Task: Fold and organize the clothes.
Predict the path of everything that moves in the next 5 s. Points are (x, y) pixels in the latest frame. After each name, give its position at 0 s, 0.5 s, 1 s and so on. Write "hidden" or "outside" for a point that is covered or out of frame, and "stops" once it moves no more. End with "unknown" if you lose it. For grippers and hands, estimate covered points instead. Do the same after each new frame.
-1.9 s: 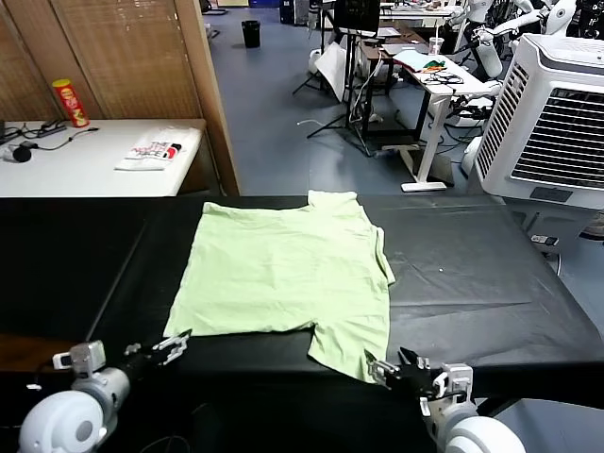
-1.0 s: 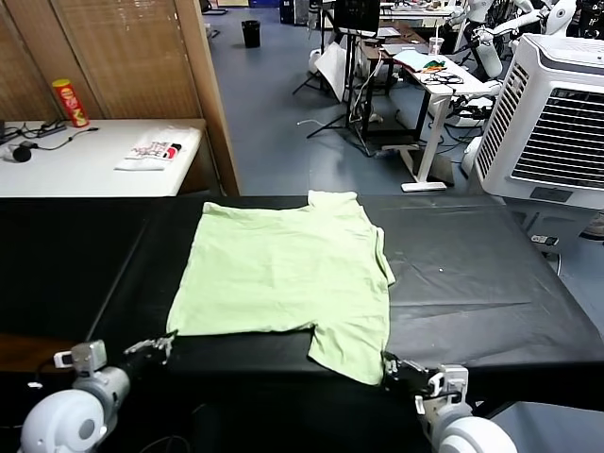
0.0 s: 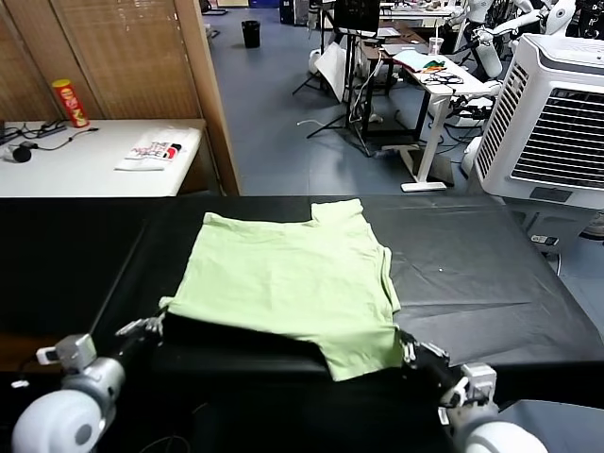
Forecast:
light green shirt: (295, 279) (292, 270) (289, 262) (290, 262) (290, 261) (290, 261) (291, 261) (291, 261) (291, 263) (295, 271) (300, 283)
robot's left gripper: (169, 308) (174, 290) (169, 286) (171, 281) (170, 278) (172, 276) (170, 284) (171, 288) (175, 294) (170, 302) (174, 328)
robot's right gripper: (394, 310) (380, 281) (379, 277) (378, 279) (378, 280) (385, 281) (380, 312) (374, 318) (377, 317) (396, 328) (408, 350)

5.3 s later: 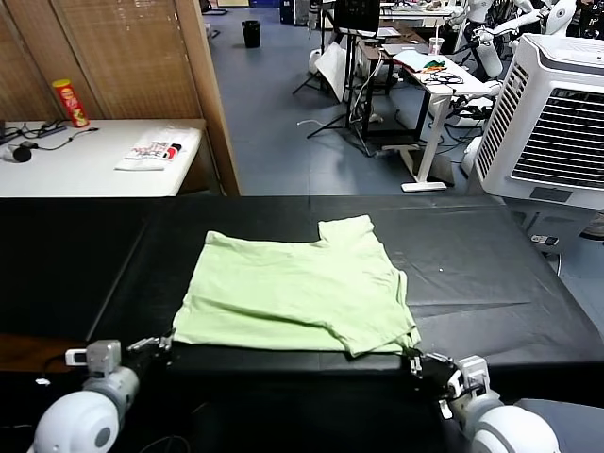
robot's left gripper: (174, 337) (169, 332) (179, 289) (191, 250) (202, 236) (204, 234) (205, 236) (208, 238) (209, 236) (203, 238) (181, 257)
robot's right gripper: (409, 353) (418, 346) (412, 276) (395, 239) (390, 228) (376, 229) (369, 231) (368, 231) (375, 229) (383, 225) (386, 250)

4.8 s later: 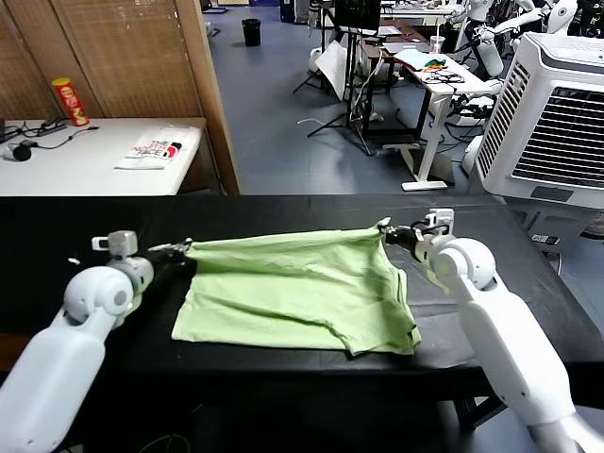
light green shirt: (301, 290) (299, 298) (296, 307) (296, 310) stops
robot's left gripper: (188, 248) (177, 269) (176, 283) (177, 286) (181, 296) (180, 301) (177, 305) (172, 297) (185, 282) (194, 282) (195, 280)
robot's right gripper: (384, 237) (389, 274) (390, 293) (391, 294) (390, 292) (393, 301) (393, 305) (404, 275) (386, 268) (383, 272) (386, 276)

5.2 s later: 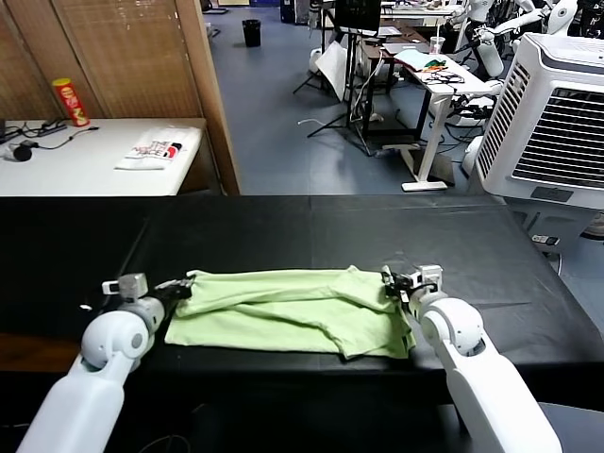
light green shirt: (293, 311) (293, 312) (293, 313) (293, 313) (268, 310) (230, 304) (226, 300) (250, 300) (251, 302) stops
robot's left gripper: (194, 280) (188, 274) (183, 290) (188, 311) (188, 307) (107, 286) (176, 283) (258, 287) (275, 290) (288, 283) (216, 279)
robot's right gripper: (385, 278) (392, 271) (395, 270) (394, 270) (396, 269) (399, 272) (413, 284) (421, 296) (413, 297) (384, 294) (327, 268)

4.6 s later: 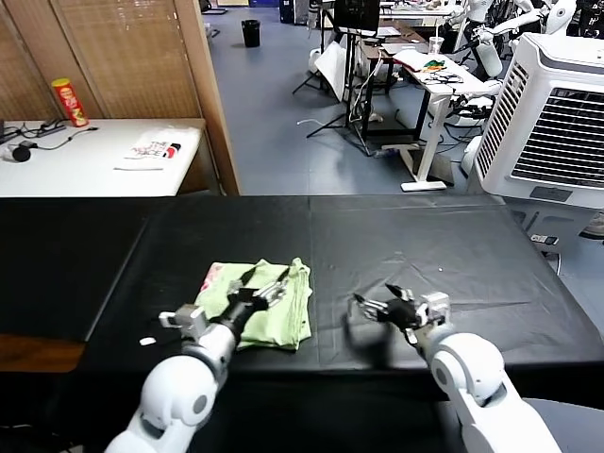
light green shirt: (252, 305) (252, 305) (252, 305) (252, 305) (252, 305) (252, 305) (255, 305) (250, 304) (185, 297) (139, 282) (185, 291)
robot's left gripper: (277, 277) (207, 282) (191, 288) (204, 289) (211, 294) (207, 290) (208, 295) (207, 297) (156, 293) (85, 243) (222, 277)
robot's right gripper: (368, 291) (325, 266) (340, 260) (350, 267) (354, 279) (353, 281) (353, 283) (354, 283) (359, 287) (356, 289) (358, 300)

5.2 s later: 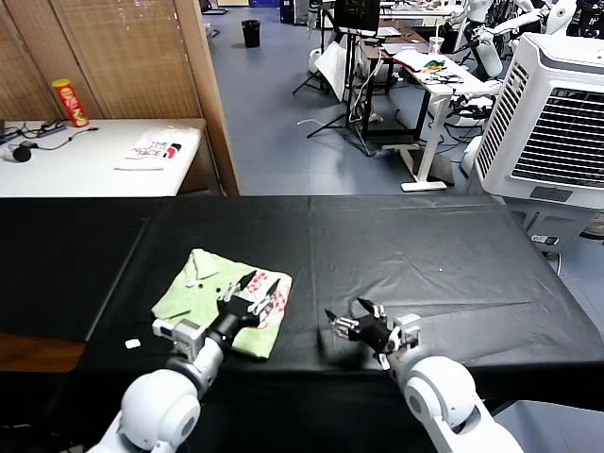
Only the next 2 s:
light green shirt: (223, 302) (231, 298) (239, 294) (245, 291) (245, 291)
robot's left gripper: (261, 284) (244, 278) (216, 288) (195, 293) (194, 302)
robot's right gripper: (347, 307) (306, 294) (290, 287) (303, 258) (359, 271)

